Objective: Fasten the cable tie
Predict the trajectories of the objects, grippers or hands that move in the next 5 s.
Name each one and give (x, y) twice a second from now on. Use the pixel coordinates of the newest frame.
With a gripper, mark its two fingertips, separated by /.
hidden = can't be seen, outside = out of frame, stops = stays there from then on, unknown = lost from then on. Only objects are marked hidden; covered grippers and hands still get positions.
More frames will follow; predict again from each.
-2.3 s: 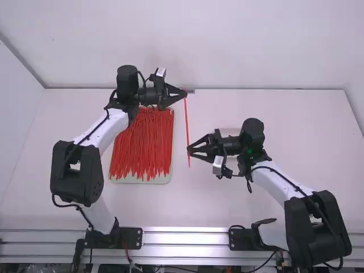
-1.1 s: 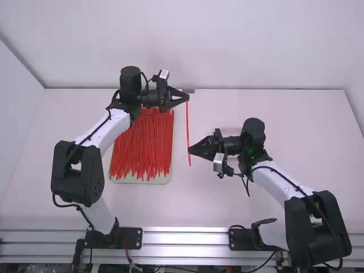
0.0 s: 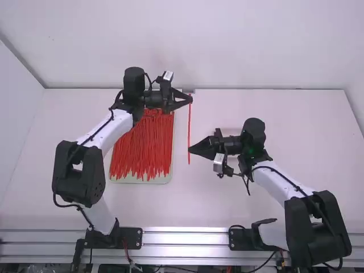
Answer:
red cable tie: (189, 129) (190, 126) (189, 127) (188, 126) (190, 118) (191, 115) (190, 120) (189, 120) (190, 119) stops
robot's left gripper: (192, 99)/(192, 99) (193, 101)/(193, 101) (193, 102)/(193, 102) (192, 103)/(192, 103) (193, 100)/(193, 100) (194, 97)/(194, 97) (197, 108)/(197, 108) (194, 111)/(194, 111) (195, 105)/(195, 105) stops
robot's right gripper: (189, 150)/(189, 150) (189, 144)/(189, 144) (187, 147)/(187, 147) (186, 144)/(186, 144) (188, 127)/(188, 127) (192, 122)/(192, 122) (184, 126)/(184, 126) (187, 128)/(187, 128) (187, 125)/(187, 125) (191, 123)/(191, 123) (190, 124)/(190, 124)

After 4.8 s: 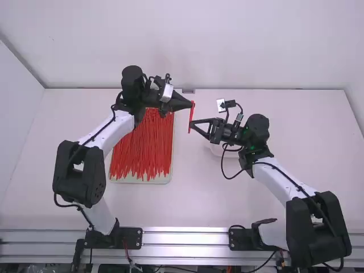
red cable tie: (191, 116) (191, 116) (190, 117) (190, 117) (193, 115) (195, 115) (198, 115) (199, 114) (200, 116) (200, 118) (201, 119)
robot's left gripper: (194, 105)/(194, 105) (194, 105)/(194, 105) (194, 105)/(194, 105) (194, 106)/(194, 106) (197, 108)/(197, 108) (199, 109)/(199, 109) (201, 108)/(201, 108) (202, 108)/(202, 108) (204, 109)/(204, 109) (205, 112)/(205, 112) (205, 116)/(205, 116)
robot's right gripper: (190, 123)/(190, 123) (189, 124)/(189, 124) (189, 124)/(189, 124) (190, 123)/(190, 123) (191, 119)/(191, 119) (195, 117)/(195, 117) (199, 115)/(199, 115) (201, 113)/(201, 113) (203, 110)/(203, 110) (209, 107)/(209, 107) (209, 108)/(209, 108)

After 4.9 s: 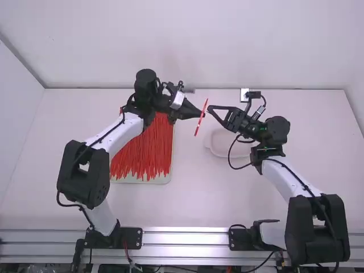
red cable tie: (201, 119) (201, 120) (202, 122) (202, 123) (203, 124) (202, 124) (204, 119) (206, 112) (207, 107) (209, 104) (210, 101)
robot's left gripper: (205, 115)/(205, 115) (207, 118)/(207, 118) (207, 119)/(207, 119) (207, 120)/(207, 120) (207, 120)/(207, 120) (206, 122)/(206, 122) (206, 122)/(206, 122) (205, 125)/(205, 125) (206, 125)/(206, 125) (205, 126)/(205, 126) (207, 120)/(207, 120)
robot's right gripper: (209, 107)/(209, 107) (205, 109)/(206, 109) (205, 109)/(205, 109) (205, 110)/(205, 110) (206, 110)/(206, 110) (204, 110)/(204, 110) (203, 102)/(203, 102) (206, 93)/(206, 93) (210, 84)/(210, 84) (214, 85)/(215, 79) (218, 98)/(221, 98)

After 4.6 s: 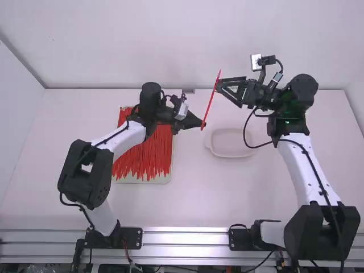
red cable tie: (210, 103) (210, 100) (210, 97) (212, 97) (216, 100) (219, 103) (224, 108) (229, 114) (234, 120) (233, 126) (231, 133)
robot's left gripper: (206, 125)/(206, 125) (207, 120)/(207, 120) (207, 119)/(207, 119) (207, 117)/(207, 117) (207, 116)/(207, 118) (205, 100)/(208, 120) (182, 105)/(190, 115) (176, 117)/(185, 124) stops
robot's right gripper: (217, 87)/(218, 82) (216, 101)/(219, 100) (200, 109)/(204, 107) (201, 109)/(203, 108) (203, 109)/(203, 109) (210, 114)/(210, 114) (218, 117)/(218, 117) (227, 125)/(227, 125) (229, 129)/(229, 129) (229, 134)/(229, 134) (219, 135)/(239, 139)

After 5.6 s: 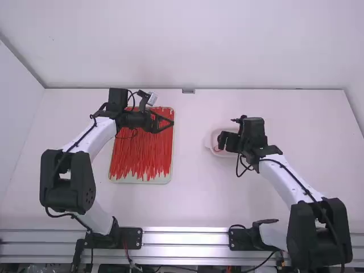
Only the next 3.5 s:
robot's left gripper: (163, 118)/(173, 123) (158, 117)/(168, 121) (150, 123)/(159, 127) (138, 144)/(143, 146) (126, 165)/(126, 165) (123, 167)/(123, 167) (121, 160)/(121, 160) (118, 156)/(118, 156)
robot's right gripper: (218, 137)/(239, 141) (236, 136)/(255, 139) (247, 154)/(260, 155) (249, 175)/(254, 175) (256, 163)/(256, 163) (259, 158)/(259, 158) (261, 156)/(261, 156) (261, 156)/(261, 156)

